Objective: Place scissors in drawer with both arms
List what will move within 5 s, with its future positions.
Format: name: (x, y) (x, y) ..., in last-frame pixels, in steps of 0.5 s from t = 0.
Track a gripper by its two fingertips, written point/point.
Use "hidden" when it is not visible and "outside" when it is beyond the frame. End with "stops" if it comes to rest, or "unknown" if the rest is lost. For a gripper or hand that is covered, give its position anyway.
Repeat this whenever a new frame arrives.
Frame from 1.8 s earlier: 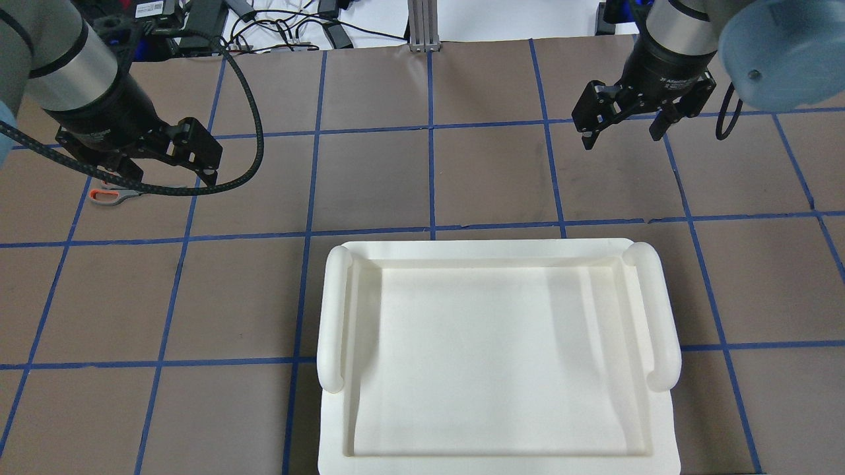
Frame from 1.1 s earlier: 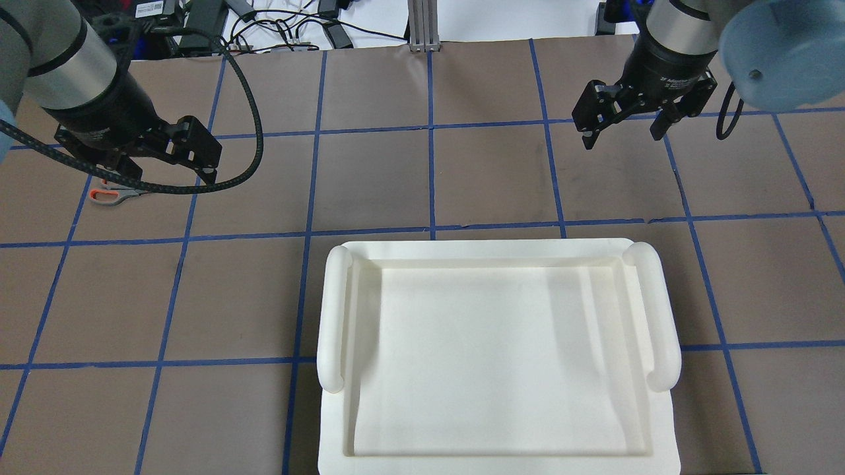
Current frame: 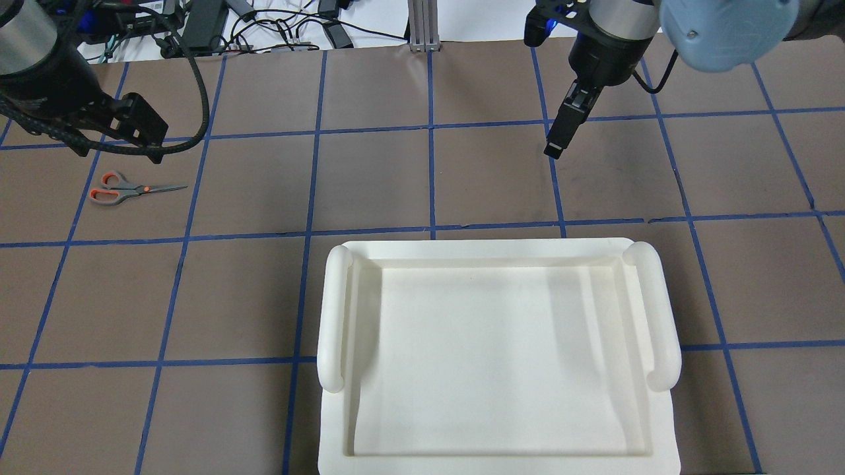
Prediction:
robot's left gripper: (91, 153)/(159, 159) (59, 155)/(114, 169) (66, 151)/(105, 176) (71, 151)/(96, 183) (79, 153)/(89, 190) (87, 161)/(85, 200) (110, 158)/(105, 197) (121, 156)/(115, 194) (134, 166)/(127, 202) (138, 171)/(132, 205) (139, 176)/(134, 204)
robot's right gripper: (551, 154)/(574, 116) (506, 196)/(515, 161) (480, 226)/(484, 192) (475, 237)/(473, 203) (484, 240)/(479, 208) (478, 243)/(473, 212) (474, 252)/(468, 221) (473, 256)/(468, 228) (475, 258)/(469, 229) (476, 261)/(470, 233) (476, 268)/(470, 241)

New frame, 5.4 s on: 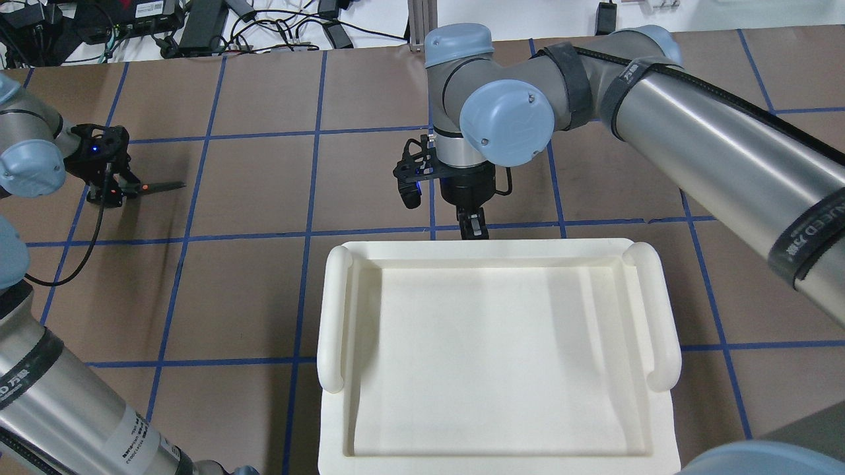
orange and grey scissors: (132, 187) (124, 181) (116, 173) (110, 162) (115, 151) (139, 131) (157, 124) (171, 121) (184, 119) (206, 120) (232, 122)
wooden drawer with white handle: hidden hidden (473, 283) (473, 270) (471, 259) (468, 244) (467, 233) (466, 227) stops
robot's left gripper: (138, 183)/(135, 200) (133, 180)/(130, 193) (118, 168)/(116, 181) (111, 156)/(109, 169) (120, 140)/(117, 154) (138, 126)/(136, 141) (159, 117)/(157, 133) (171, 113)/(169, 128) (185, 113)/(183, 129) (200, 113)/(200, 129) (238, 115)/(239, 131)
robot's right gripper: (477, 273)/(471, 247) (474, 263)/(471, 249) (475, 245)/(472, 236) (475, 228)/(472, 218) (472, 212)/(471, 203) (470, 199)/(468, 190) (467, 187)/(465, 178) (470, 176)/(468, 167) (469, 167)/(467, 158) (486, 140)/(484, 127) (559, 119)/(561, 86)

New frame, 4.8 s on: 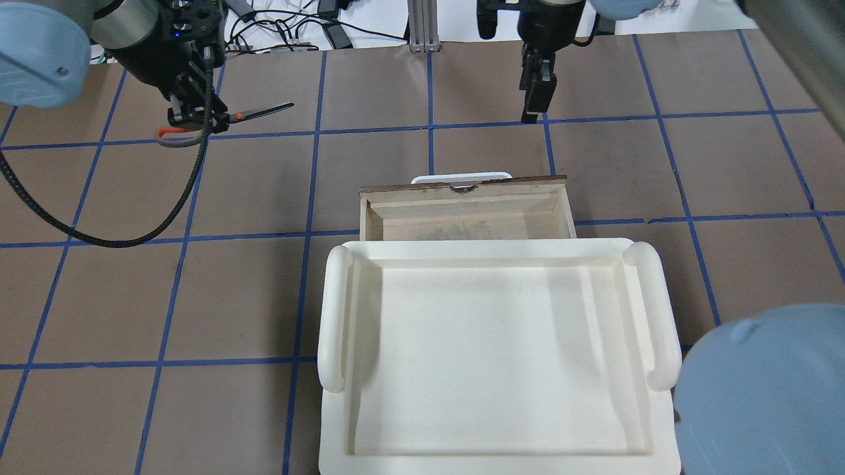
orange and grey scissors: (222, 120) (264, 130) (347, 156) (394, 178) (422, 196) (445, 203) (452, 214) (453, 218) stops
robot's left gripper: (224, 114)/(224, 130) (275, 123)/(278, 138) (349, 148)/(354, 163) (394, 168)/(401, 184) (427, 190)/(434, 206) (443, 195)/(450, 210) (451, 209)/(458, 224) (451, 214)/(459, 229) (454, 209)/(463, 228) (447, 187)/(471, 233) (406, 134)/(435, 181)
robot's right gripper: (528, 121)/(527, 93) (615, 135)/(632, 98) (610, 142)/(667, 129) (603, 135)/(670, 143) (603, 123)/(678, 134) (609, 119)/(685, 129) (614, 117)/(691, 127) (613, 109)/(688, 119) (611, 100)/(687, 108) (614, 92)/(690, 100) (614, 94)/(690, 102)

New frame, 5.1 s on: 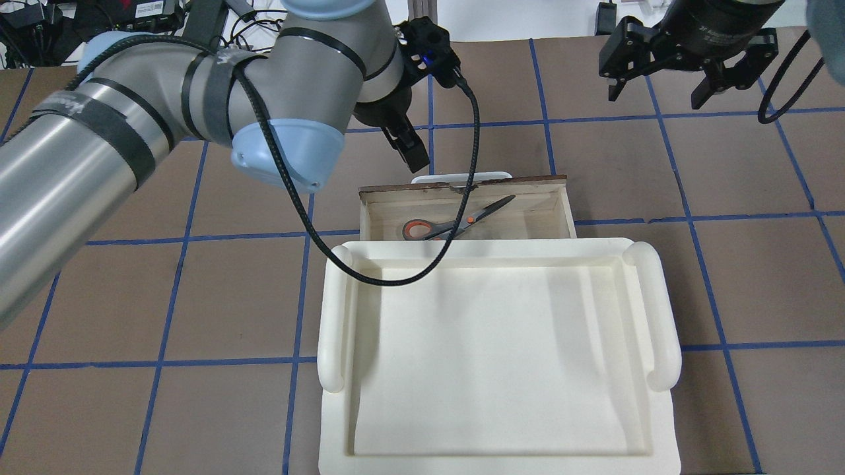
robot's left gripper: (387, 119)/(418, 165) (356, 99)/(390, 143) (321, 99)/(365, 135) (233, 94)/(287, 115) (199, 129)/(265, 131) (194, 147)/(261, 142) (188, 146)/(254, 137) (190, 149)/(255, 138) (197, 149)/(261, 137) (178, 149)/(243, 137) (171, 150)/(236, 139)

